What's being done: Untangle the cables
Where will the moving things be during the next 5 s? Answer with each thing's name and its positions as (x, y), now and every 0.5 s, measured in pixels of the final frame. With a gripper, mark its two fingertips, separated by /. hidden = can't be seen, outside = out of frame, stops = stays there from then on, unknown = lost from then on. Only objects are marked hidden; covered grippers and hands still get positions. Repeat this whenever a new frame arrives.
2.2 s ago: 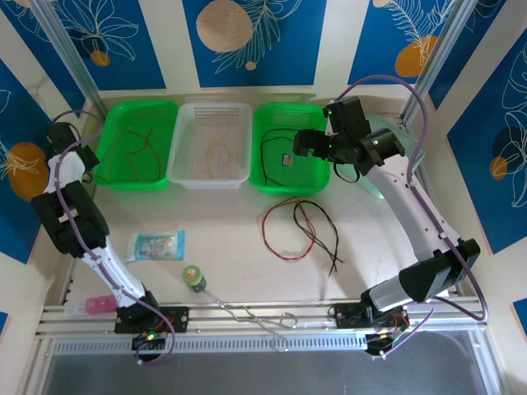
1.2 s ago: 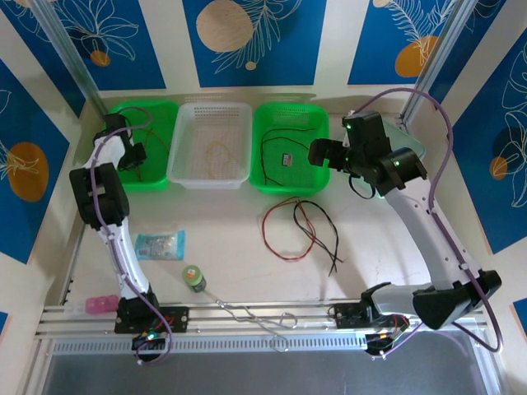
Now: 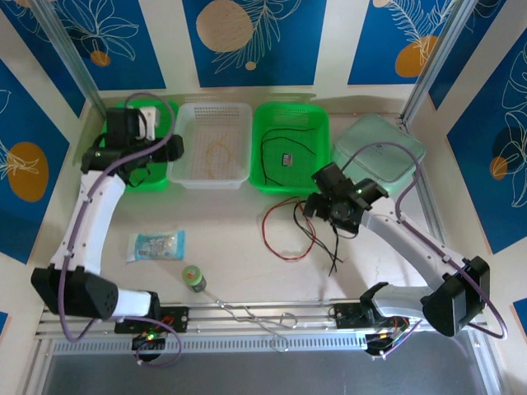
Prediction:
red cable: (287, 229) (287, 229) (287, 229) (286, 228) (285, 227) (283, 222) (282, 217) (275, 217) (275, 213) (276, 208) (278, 203)
red cable: (289, 230) (289, 230) (289, 230) (287, 229) (286, 228) (285, 223) (283, 217) (277, 218) (277, 214) (279, 209) (281, 204)
robot's left gripper: (151, 146)/(177, 144) (202, 184)/(226, 185) (212, 195)/(235, 196) (212, 196)/(234, 197) (212, 196)/(234, 196) (213, 196)/(235, 196) (230, 185)/(245, 184) (257, 183)/(269, 181) (260, 182)/(273, 181) (273, 188)/(282, 185) (283, 185)/(286, 183)
robot's right gripper: (314, 211)/(345, 221) (323, 235)/(341, 241) (314, 230)/(325, 233) (311, 229)/(318, 230) (314, 232)/(314, 232) (315, 225)/(315, 225) (300, 213)/(300, 213) (283, 209)/(284, 209) (297, 195)/(297, 195) (290, 194)/(290, 193) (286, 190)/(286, 190)

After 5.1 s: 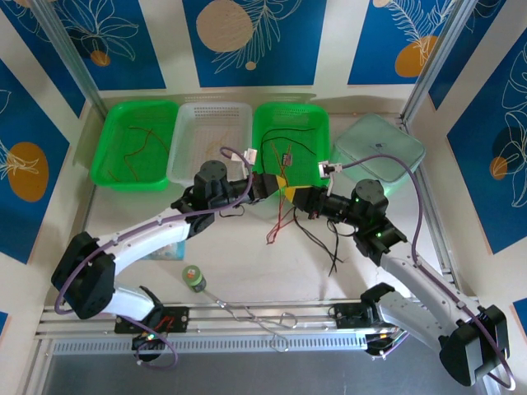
red cable: (278, 202) (270, 194) (241, 185) (197, 171) (146, 168) (133, 134) (113, 107) (105, 89) (98, 92) (113, 85) (126, 100)
red cable: (282, 203) (291, 194) (282, 189) (326, 171) (362, 187) (370, 180) (370, 151) (352, 136) (359, 130) (354, 127) (367, 132)
robot's left gripper: (284, 183)/(285, 183) (258, 175)/(258, 175) (211, 157)/(211, 157) (147, 159)/(147, 159) (112, 157)/(112, 157) (118, 103)/(119, 103) (91, 39)/(91, 39) (61, 26)/(61, 26) (67, 13)/(68, 13) (62, 7)/(62, 7) (86, 40)/(86, 40)
robot's right gripper: (286, 190)/(286, 190) (299, 186)/(299, 186) (304, 174)/(304, 174) (353, 170)/(354, 170) (391, 178)/(391, 178) (397, 169)/(397, 170) (392, 137)/(392, 137) (374, 116)/(374, 116) (380, 113)/(380, 113) (377, 111)/(378, 111) (390, 112)/(390, 112)

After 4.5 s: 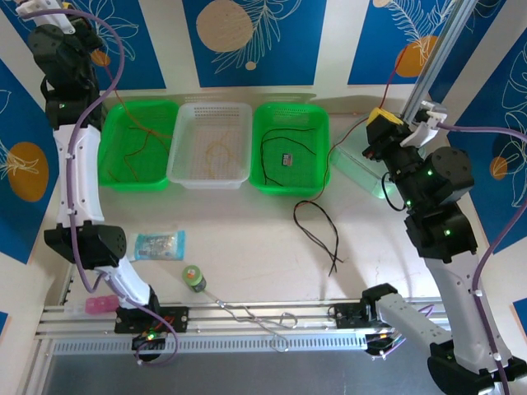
red cable: (113, 85) (126, 100) (110, 86) (126, 119) (140, 149) (143, 157) stops
red cable: (354, 127) (367, 132) (364, 132) (364, 136) (365, 140) (368, 145) (366, 148) (343, 152) (313, 159) (305, 169) (308, 171)
robot's left gripper: (62, 7)/(63, 7) (86, 40)/(86, 40) (71, 17)/(71, 17) (97, 56)/(97, 56) (149, 130)/(149, 130) (159, 150)/(160, 150) (139, 137)/(161, 126) (148, 107)/(173, 105) (260, 155)/(273, 177) (288, 177)/(295, 193) (294, 187)/(294, 188)
robot's right gripper: (378, 111)/(378, 111) (390, 112)/(390, 112) (389, 113)/(389, 113) (388, 113)/(388, 113) (389, 122)/(390, 122) (393, 128)/(393, 128) (392, 130)/(392, 130) (364, 129)/(364, 129) (329, 136)/(329, 136) (322, 145)/(322, 145) (329, 153)/(329, 153)

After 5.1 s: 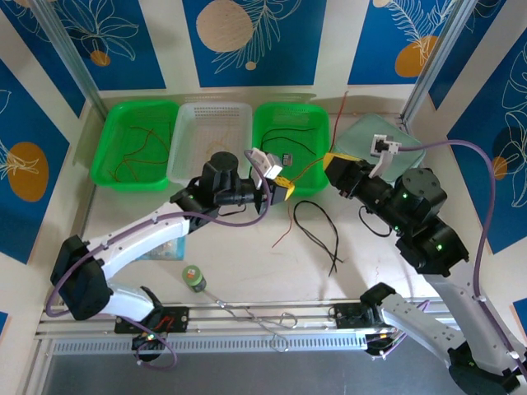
red cable: (309, 171) (264, 140) (182, 83) (157, 110) (148, 149) (147, 156) stops
robot's left gripper: (293, 188)/(293, 188) (247, 146)/(247, 146) (160, 82)/(160, 82) (124, 80)/(124, 80) (136, 149)/(136, 149) (144, 156)/(144, 156) (137, 162)/(155, 159) (109, 127)/(138, 123) (115, 172)/(139, 164) (121, 188)/(133, 179) (129, 182)/(134, 177)
robot's right gripper: (327, 155)/(333, 155) (333, 161)/(350, 161) (338, 155)/(356, 158) (337, 145)/(354, 150) (336, 143)/(352, 149) (338, 143)/(354, 149) (341, 146)/(357, 152) (347, 152)/(363, 158) (345, 161)/(360, 168) stops

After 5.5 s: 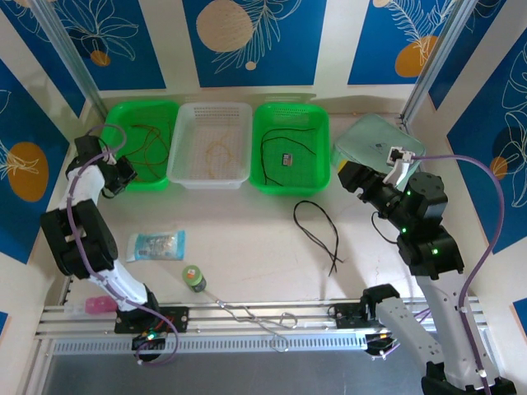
robot's left gripper: (134, 177)/(134, 177) (134, 169)/(134, 169) (122, 171)/(137, 162) (111, 136)/(133, 129) (205, 191)/(225, 195) (218, 202)/(237, 207) (216, 203)/(235, 207) (216, 202)/(235, 207) (223, 207)/(242, 212) (233, 212)/(251, 217) (233, 212)/(251, 217)
robot's right gripper: (343, 162)/(358, 167) (343, 157)/(359, 164) (345, 159)/(361, 165) (336, 192)/(353, 204) (317, 237)/(332, 240) (312, 239)/(319, 238) (310, 236)/(317, 235) (311, 239)/(313, 239) (304, 232)/(304, 232) (316, 243)/(324, 244) (319, 251)/(323, 251)

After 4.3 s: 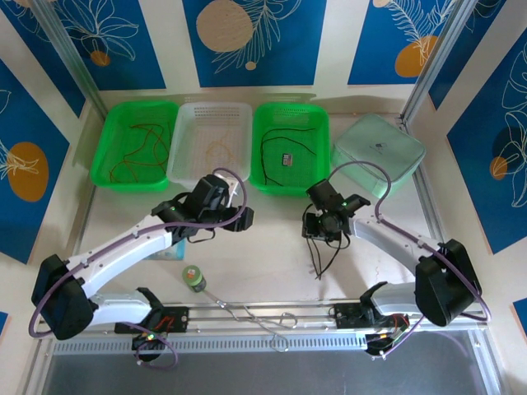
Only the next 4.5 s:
tangled black cables: (319, 239) (318, 237) (317, 235) (313, 232) (302, 229) (298, 226) (279, 223) (248, 220) (224, 219) (233, 225)
robot's left gripper: (232, 211)/(250, 216) (233, 212)/(251, 217) (234, 211)/(252, 215) (251, 215)/(267, 220) (280, 215)/(293, 217) (295, 224)/(295, 224) (282, 219)/(282, 219) (251, 212)/(251, 212) (211, 205)/(211, 205) (218, 209)/(218, 209)
robot's right gripper: (309, 233)/(317, 234) (318, 249)/(324, 250) (321, 251)/(321, 251) (312, 233)/(312, 233) (304, 228)/(304, 228) (302, 222)/(303, 222) (328, 214)/(328, 214) (362, 203)/(363, 203) (381, 197)/(381, 197) (295, 204)/(314, 195)

